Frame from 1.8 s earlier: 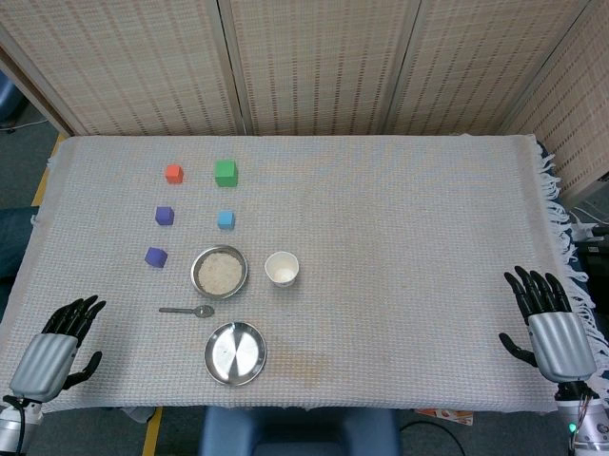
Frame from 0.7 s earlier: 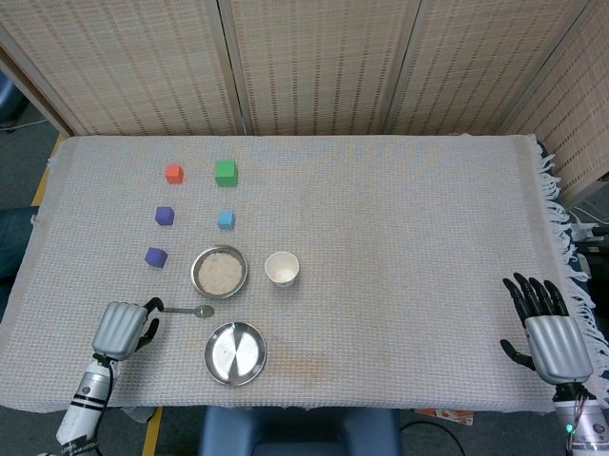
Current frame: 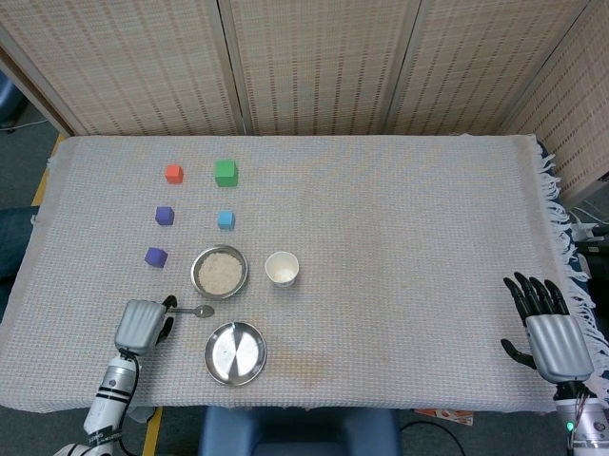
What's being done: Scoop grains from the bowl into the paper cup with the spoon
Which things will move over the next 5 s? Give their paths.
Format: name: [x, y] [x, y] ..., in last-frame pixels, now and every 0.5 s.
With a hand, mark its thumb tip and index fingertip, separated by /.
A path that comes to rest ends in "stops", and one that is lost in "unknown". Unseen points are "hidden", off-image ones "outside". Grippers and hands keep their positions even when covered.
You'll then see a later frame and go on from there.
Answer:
metal spoon: [187, 311] [187, 311] [187, 311] [183, 311] [178, 302] [180, 282] [188, 272] [193, 272] [194, 271] [196, 274] [199, 278]
left robot hand: [172, 317]/[175, 305] [176, 314]/[179, 304] [175, 313]/[177, 305] [170, 312]/[172, 304] [164, 303]/[167, 294] [165, 283]/[168, 273] [177, 272]/[181, 263] [185, 272]/[194, 262] [188, 271]/[198, 262] [191, 274]/[201, 267] [194, 278]/[205, 271]
right robot hand: [502, 339]/[504, 278] [501, 344]/[502, 282] [501, 344]/[503, 282] [499, 345]/[500, 283] [498, 346]/[499, 284] [500, 347]/[503, 284] [502, 349]/[505, 285] [504, 352]/[506, 288] [503, 355]/[504, 291] [501, 358]/[502, 293] [498, 363]/[497, 298]

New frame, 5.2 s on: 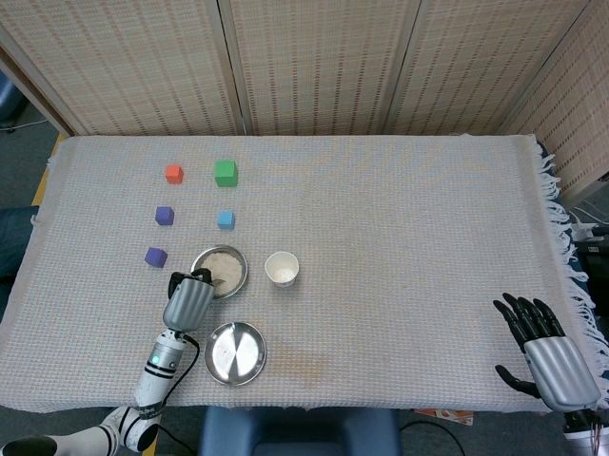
metal spoon: [200, 279] [203, 279] [207, 272] [200, 264] [223, 262] [246, 261] [258, 263] [265, 262] [261, 261] [258, 285] [244, 342]
left robot hand: [195, 279]/[206, 273] [196, 279]/[206, 270] [192, 273]/[194, 260] [183, 268]/[183, 260] [207, 267]/[207, 258] [230, 265]/[232, 255] [244, 263]/[249, 253] [254, 262]/[263, 255] [250, 261]/[259, 254] [241, 283]/[246, 274] [228, 340]/[231, 331]
right robot hand: [497, 366]/[494, 301] [499, 368]/[498, 302] [500, 367]/[498, 302] [498, 366]/[496, 302] [497, 365]/[495, 300] [500, 365]/[498, 300] [502, 367]/[501, 302] [506, 367]/[506, 301] [506, 368]/[505, 302] [506, 370]/[506, 304] [503, 374]/[501, 307]

